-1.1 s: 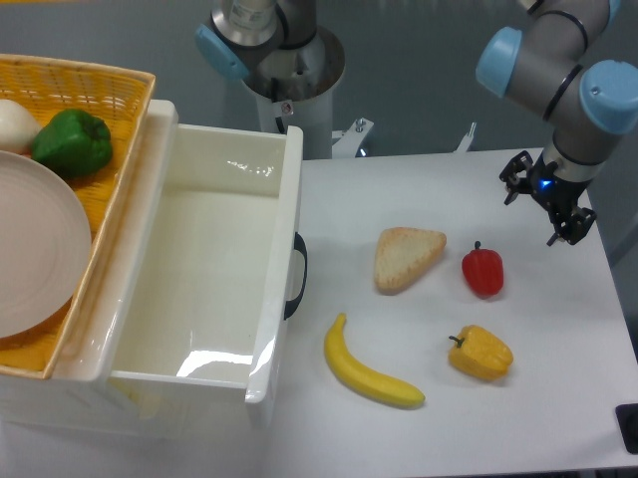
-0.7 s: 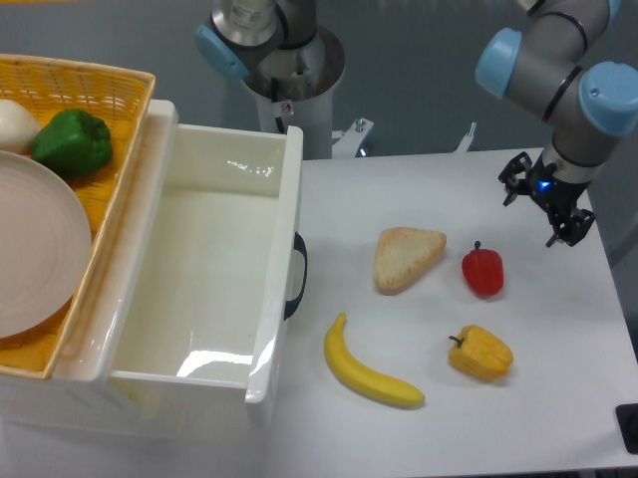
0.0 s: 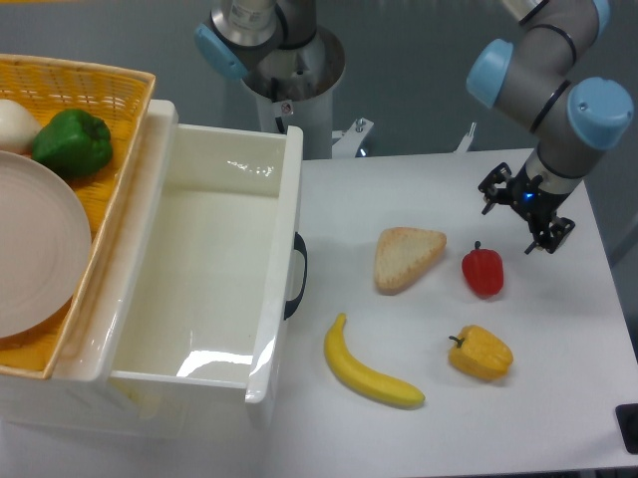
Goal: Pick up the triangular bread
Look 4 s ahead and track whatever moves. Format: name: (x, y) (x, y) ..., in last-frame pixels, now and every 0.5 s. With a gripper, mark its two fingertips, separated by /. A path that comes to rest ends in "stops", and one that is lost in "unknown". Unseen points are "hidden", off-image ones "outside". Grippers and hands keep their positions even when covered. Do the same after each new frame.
triangular bread slice: (406, 257) (406, 257) (406, 257) (406, 257) (404, 257) (399, 255) (397, 253) (409, 255) (424, 256)
gripper: (530, 248)/(490, 212) (488, 252)/(452, 215) (454, 253)/(421, 214) (434, 259)/(405, 219) (434, 256)/(407, 215) (422, 255)/(406, 230) (417, 244)/(417, 244) (430, 246)/(430, 246) (462, 247)/(462, 247)

